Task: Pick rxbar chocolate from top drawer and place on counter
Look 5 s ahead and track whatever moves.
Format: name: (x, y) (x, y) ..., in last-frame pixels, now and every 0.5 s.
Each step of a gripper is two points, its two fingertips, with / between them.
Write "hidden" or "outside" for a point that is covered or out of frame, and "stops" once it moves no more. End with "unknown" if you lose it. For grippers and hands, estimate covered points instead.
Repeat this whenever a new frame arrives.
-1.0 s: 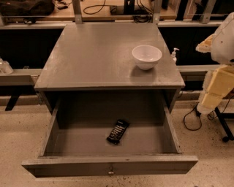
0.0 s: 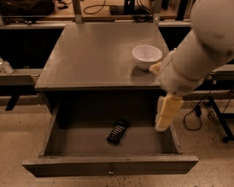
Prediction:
robot gripper with yellow fingers: (150, 69)/(160, 130) (140, 76)/(157, 132) (125, 80)/(158, 125) (124, 85)/(162, 126) (117, 93)/(161, 129) (108, 104)/(159, 132) (102, 115)/(154, 133) (103, 124)/(151, 134) (101, 124)/(147, 131) (102, 125)/(143, 130) (106, 126)/(139, 132)

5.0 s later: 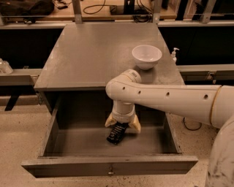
black rxbar chocolate bar: (118, 131) (118, 132) (118, 133) (117, 130) (110, 120) (104, 108) (97, 95) (96, 84) (105, 76) (106, 74) (104, 73)
robot gripper with yellow fingers: (106, 126)/(139, 132) (111, 129)/(130, 134) (112, 131)/(126, 134) (110, 129)/(125, 132) (103, 121)/(118, 125) (96, 109)/(112, 111) (89, 96)/(106, 98) (88, 85)/(105, 87) (97, 74)/(113, 80) (99, 71)/(113, 78) (97, 70)/(111, 77)

